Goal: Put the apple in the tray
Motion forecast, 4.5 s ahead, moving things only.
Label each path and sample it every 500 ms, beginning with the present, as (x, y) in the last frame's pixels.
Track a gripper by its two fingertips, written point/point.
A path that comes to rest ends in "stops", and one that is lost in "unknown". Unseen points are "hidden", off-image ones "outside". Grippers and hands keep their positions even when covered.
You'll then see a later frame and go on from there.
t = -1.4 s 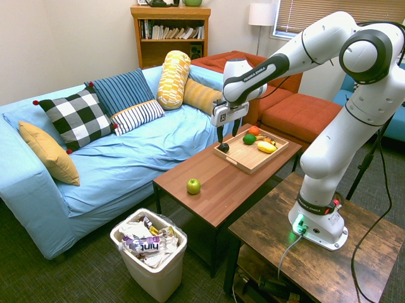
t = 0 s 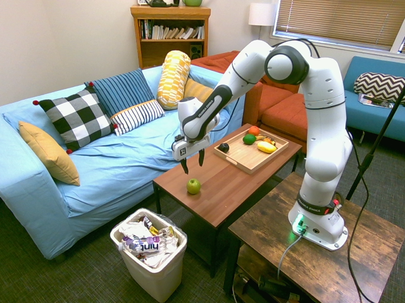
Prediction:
green apple: (194, 186) (194, 186) (194, 186) (194, 186) (197, 168) (221, 138) (245, 134) (248, 144) (247, 149) (246, 151)
robot gripper: (187, 174)/(201, 166) (188, 180)/(201, 172) (188, 186)/(201, 179) (188, 192)/(200, 184) (193, 174)/(204, 168) (216, 142)/(227, 138) (240, 137)/(251, 135) (243, 146)/(254, 145) (242, 151)/(253, 150) (242, 153)/(252, 151)

